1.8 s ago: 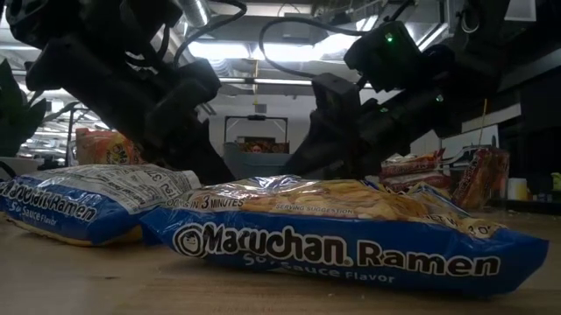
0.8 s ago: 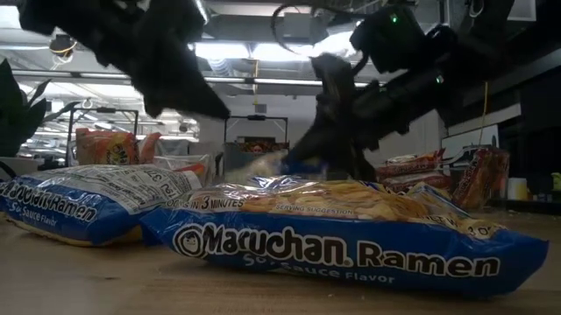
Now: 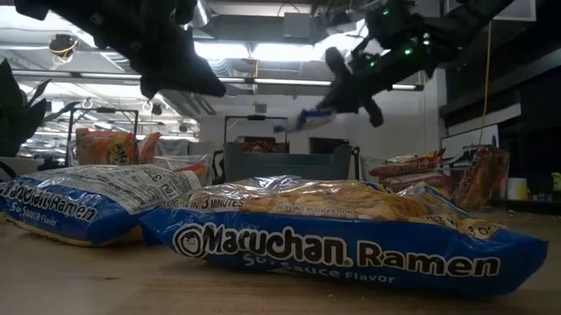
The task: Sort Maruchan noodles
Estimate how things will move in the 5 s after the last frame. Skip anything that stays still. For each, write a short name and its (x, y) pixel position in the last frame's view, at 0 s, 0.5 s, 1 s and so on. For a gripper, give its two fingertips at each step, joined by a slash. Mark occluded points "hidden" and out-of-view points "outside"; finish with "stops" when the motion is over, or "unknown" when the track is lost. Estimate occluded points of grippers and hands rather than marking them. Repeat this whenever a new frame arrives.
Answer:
blue Maruchan ramen packet: (306, 120) (315, 149) (321, 157) (321, 160) hidden hidden hidden hidden hidden hidden hidden
blue Maruchan ramen packet: (98, 203) (98, 203) (98, 203) (98, 203) (98, 203) (98, 203) (98, 203) (121, 198) (139, 195) (153, 194) (140, 194)
robot's left gripper: (224, 91)/(224, 91) (223, 93)/(223, 93) (221, 95)/(221, 95) (221, 95)/(221, 95) (221, 95)/(221, 95) (188, 121)/(188, 121) (120, 141)/(120, 141) (31, 209)/(31, 209) (46, 242)/(46, 242) (77, 239)/(77, 239) (106, 228)/(106, 228)
robot's right gripper: (316, 108)/(317, 110) (316, 135)/(318, 136) (320, 151)/(322, 152) (313, 151)/(327, 155) (326, 134)/(336, 132) (302, 110)/(308, 118) (250, 106)/(263, 129) (200, 139)/(220, 169) (187, 134)/(209, 169) (164, 148)/(183, 198) (158, 172)/(182, 218)

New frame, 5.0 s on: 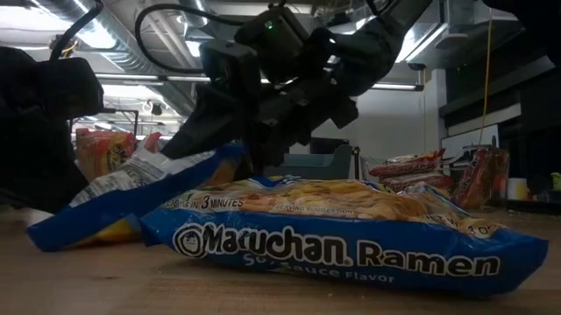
blue Maruchan ramen packet: (140, 194) (142, 192) (224, 157) (273, 102) (284, 122) (287, 145) (283, 149) (278, 151) (278, 158) (277, 162) (275, 162)
robot's left gripper: (106, 228)/(106, 228) (106, 217)/(106, 217) (97, 124)/(97, 124) (110, 115)/(110, 115) (117, 123)/(117, 123) (123, 127)/(123, 127) (127, 128)/(127, 128) (126, 128)/(126, 128) (126, 128)/(126, 128) (126, 131)/(126, 131) (127, 136)/(127, 136)
robot's right gripper: (158, 172)/(182, 218) (164, 174)/(168, 185) (216, 140)/(219, 144) (274, 81)/(275, 79) (284, 121)/(284, 118) (279, 142)/(278, 140) (271, 144)/(270, 142) (271, 150)/(268, 140) (269, 138)/(265, 127) (272, 150)/(271, 147) (260, 160)/(260, 160)

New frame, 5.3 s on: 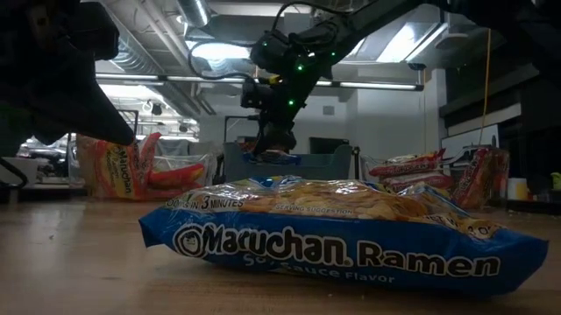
robot's left gripper: (133, 139)/(133, 139) (132, 140)/(132, 140) (132, 142)/(132, 142) (132, 143)/(132, 142) (133, 142)/(133, 142) (135, 143)/(135, 143) (134, 143)/(134, 143) (137, 142)/(137, 142) (142, 133)/(142, 133) (193, 60)/(192, 55) (242, 63)/(241, 59)
robot's right gripper: (255, 154)/(255, 154) (262, 151)/(262, 151) (270, 147)/(270, 147) (267, 173)/(267, 173) (250, 151)/(250, 151) (243, 164)/(243, 164) (255, 158)/(255, 158) (254, 157)/(254, 157) (289, 112)/(289, 112) (382, 86)/(381, 89) (409, 148)/(408, 181)

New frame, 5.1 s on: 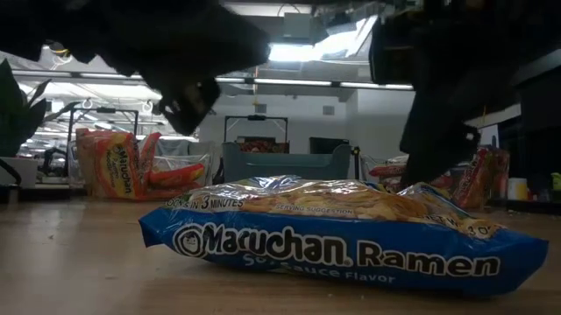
blue Maruchan ramen packet: (342, 234) (342, 234) (352, 239) (403, 214) (378, 194) (374, 217) (374, 238) (356, 224) (336, 204) (340, 195) (344, 186)
robot's left gripper: (262, 57)/(260, 51) (240, 111)/(240, 111) (238, 190)/(238, 190) (281, 214)/(281, 214) (291, 221)/(291, 221) (294, 162)/(294, 162) (219, 106)/(219, 106) (261, 193)/(261, 193) (293, 218)/(293, 218) (280, 235)/(280, 235) (277, 207)/(277, 207)
robot's right gripper: (403, 152)/(405, 190) (407, 170)/(403, 223) (406, 181)/(398, 239) (423, 171)/(409, 237) (380, 168)/(381, 246) (343, 166)/(353, 232) (333, 169)/(346, 231) (312, 166)/(327, 222) (285, 175)/(301, 217) (328, 200)/(337, 240) (319, 196)/(326, 214)

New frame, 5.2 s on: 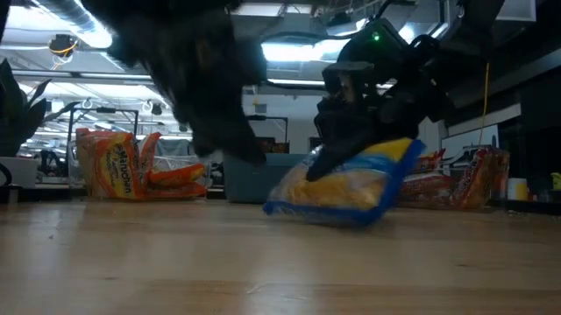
blue Maruchan ramen packet: (345, 183) (333, 165) (320, 147) (312, 138) (313, 153) (315, 157) (327, 166) hidden hidden hidden hidden
robot's left gripper: (261, 163)/(261, 163) (247, 46)/(247, 46) (234, 61)/(234, 61) (233, 61)/(233, 61) (233, 61)/(233, 61) (234, 62)/(234, 62) (230, 65)/(230, 65) (230, 64)/(230, 64) outside outside (117, 19)/(117, 19)
robot's right gripper: (311, 183)/(318, 200) (273, 88)/(277, 101) (288, 110)/(295, 117) (293, 135)/(301, 141) (293, 155)/(301, 161) (294, 157)/(310, 167) (309, 142)/(324, 146) (327, 153)/(335, 152) (329, 47)/(331, 55) (393, 33)/(392, 42) (417, 72)/(414, 83)

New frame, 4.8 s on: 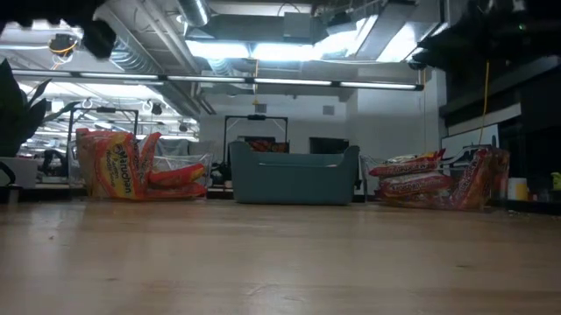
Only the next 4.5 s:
robot's left gripper: outside (121, 49)/(121, 49) (138, 75)/(138, 75) stops
robot's right gripper: (414, 46)/(411, 57) (417, 104)/(415, 114) (419, 116)/(417, 124) (423, 132)/(422, 140) stops

